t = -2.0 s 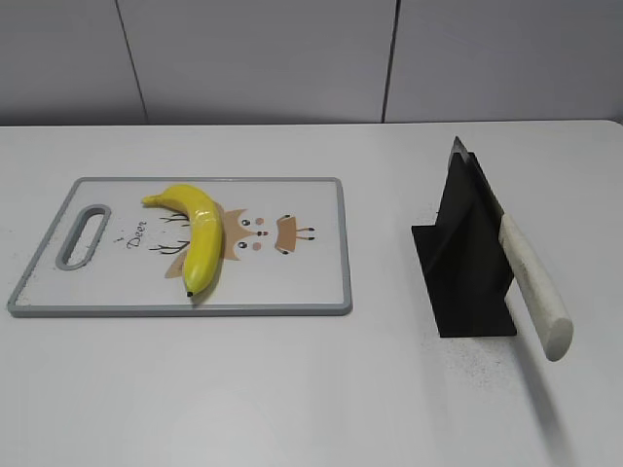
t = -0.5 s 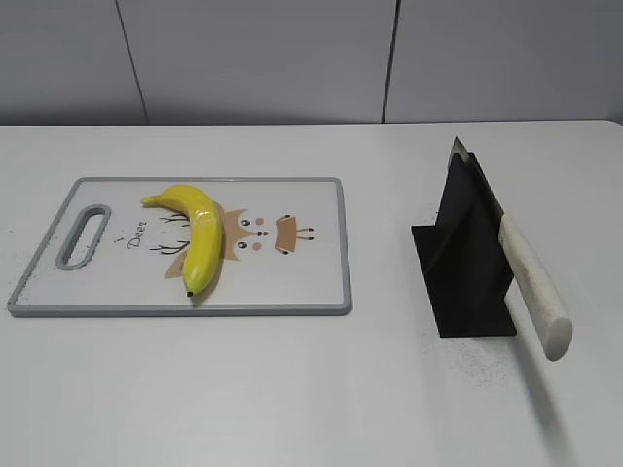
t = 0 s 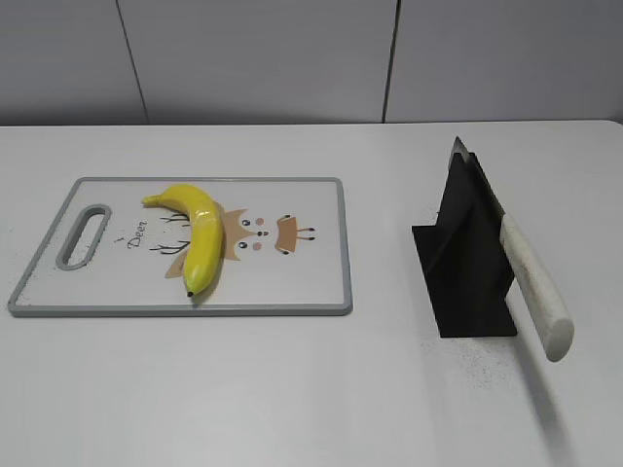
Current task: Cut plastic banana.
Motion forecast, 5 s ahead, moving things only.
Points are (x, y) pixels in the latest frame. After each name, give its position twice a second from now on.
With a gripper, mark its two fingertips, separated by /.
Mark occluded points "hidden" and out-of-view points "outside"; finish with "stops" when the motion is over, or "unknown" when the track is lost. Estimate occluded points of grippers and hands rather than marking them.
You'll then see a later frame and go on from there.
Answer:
knife with white handle: (500, 233) (500, 233) (500, 233) (500, 234) (500, 234) (522, 225) (536, 179) (489, 93) (382, 94) (275, 94) (241, 131)
robot's left gripper: outside outside outside outside outside outside outside outside outside outside (58, 10)/(61, 65)
robot's right gripper: outside outside (534, 282)/(605, 269) (489, 307)/(550, 296) (522, 317)/(543, 315) (537, 294)/(560, 294) (561, 258)/(585, 258) (570, 153)/(589, 144) (491, 118)/(495, 102) (398, 108)/(397, 94) (353, 140)/(349, 128)

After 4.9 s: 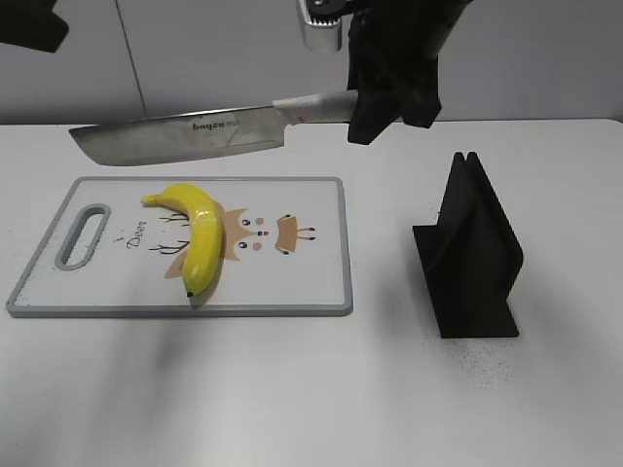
knife with white handle: (242, 125) (236, 152) (232, 146) (231, 145) (232, 156) (242, 172) (245, 180) (244, 163) (242, 123) (264, 65) (314, 14)
robot's left gripper: (47, 0)/(53, 57) (113, 81)/(103, 131) (124, 120)/(113, 164) (131, 143)/(123, 174) (135, 167)/(135, 167) (150, 181)/(150, 181) (166, 212)/(166, 213) (153, 177)/(153, 178) (150, 72)/(154, 128) outside/(84, 36) outside
robot's right gripper: (357, 135)/(353, 123) (342, 160)/(339, 149) (337, 156)/(335, 145) (333, 155)/(331, 144) (331, 166)/(330, 155) (332, 173)/(331, 162) (331, 213)/(330, 203) (328, 162)/(326, 151) (334, 129)/(332, 118) (336, 89)/(339, 78) (346, 45)/(358, 40)

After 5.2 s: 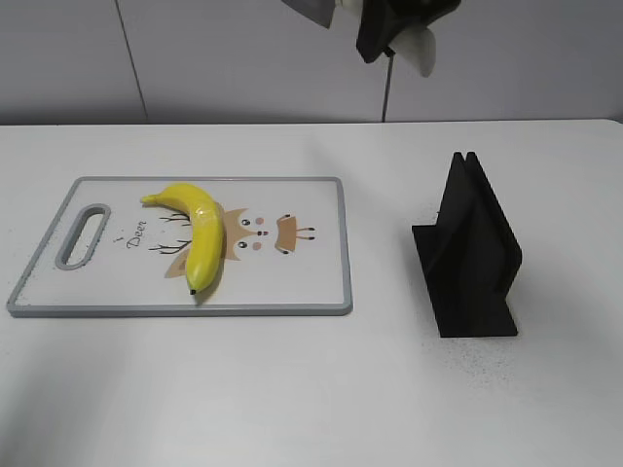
knife with white handle: (339, 6) (407, 42) (471, 107) (517, 175) (529, 206) (511, 200) (507, 196) (511, 192) (514, 188) (519, 185) (508, 198)
robot's right gripper: (368, 49)/(383, 46) (430, 90)/(447, 87) (491, 181)/(511, 179) (532, 236)/(553, 236) (552, 279)/(575, 280) (521, 276)/(542, 276) (522, 264)/(542, 265) (528, 264)/(549, 264) (521, 268)/(541, 268) (543, 251)/(564, 251) (522, 268)/(542, 267)

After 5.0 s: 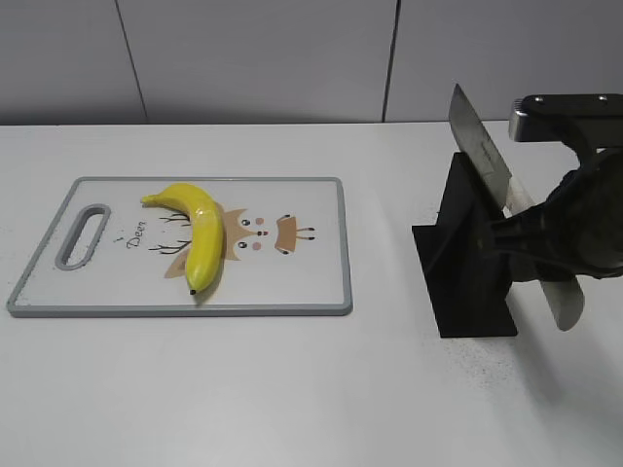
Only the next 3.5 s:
knife with white handle: (509, 197) (498, 210) (494, 217) stops
robot's right gripper: (523, 267)/(543, 266) (513, 284)/(534, 283) (501, 231)/(575, 226) outside (313, 72)/outside outside stops

